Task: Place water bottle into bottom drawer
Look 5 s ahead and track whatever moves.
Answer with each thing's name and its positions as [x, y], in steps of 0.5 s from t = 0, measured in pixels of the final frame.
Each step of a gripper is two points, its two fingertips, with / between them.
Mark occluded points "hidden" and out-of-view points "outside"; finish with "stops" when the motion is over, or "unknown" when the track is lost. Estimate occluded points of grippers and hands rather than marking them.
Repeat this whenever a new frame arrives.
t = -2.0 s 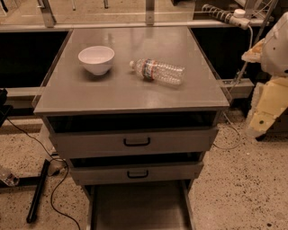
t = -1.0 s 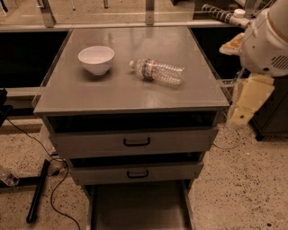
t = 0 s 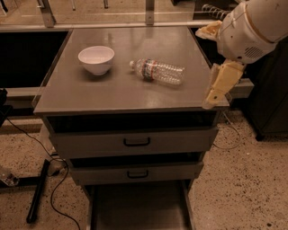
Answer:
robot gripper with yellow fingers: [207, 106]/[197, 33] [201, 96]/[195, 28] [196, 85]/[193, 22] [189, 79]/[189, 22] [181, 81]/[182, 32] [173, 85]/[176, 42] [168, 85]/[174, 44] [167, 86]/[173, 46] [166, 84]/[171, 53] [165, 81]/[168, 61] [165, 80]/[168, 64]

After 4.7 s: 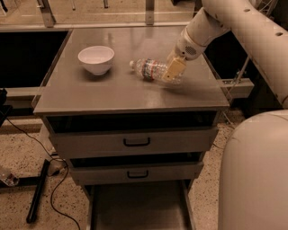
clear plastic water bottle: [158, 71] [158, 71] [158, 70] [159, 70] [165, 74] [173, 81] [180, 97] [188, 117] [190, 129] [187, 140] [182, 153]
robot gripper with yellow fingers: [164, 80]/[167, 63] [165, 79]/[168, 64] [166, 78]/[168, 64] [167, 77]/[169, 64] [173, 83]/[176, 67] [182, 92]/[185, 73] [191, 109]/[193, 89] [198, 129]/[200, 109] [200, 142]/[202, 122] [196, 152]/[198, 133] [190, 165]/[192, 147]

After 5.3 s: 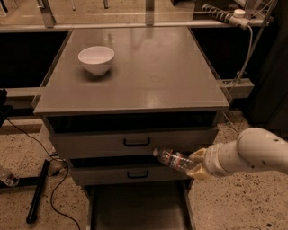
clear plastic water bottle: [180, 162] [176, 172] [175, 175] [174, 177] [171, 183] [173, 189] [174, 195] [171, 197] [168, 199] [165, 201] [163, 203]
robot gripper with yellow fingers: [187, 173]/[189, 157] [182, 184]/[185, 168] [181, 187]/[184, 170] [179, 189]/[182, 173] [176, 194]/[180, 179] [178, 199]/[181, 185] [178, 205]/[181, 192] [176, 208]/[178, 194] [174, 210]/[176, 196] [171, 211]/[173, 198] [168, 213]/[170, 201]

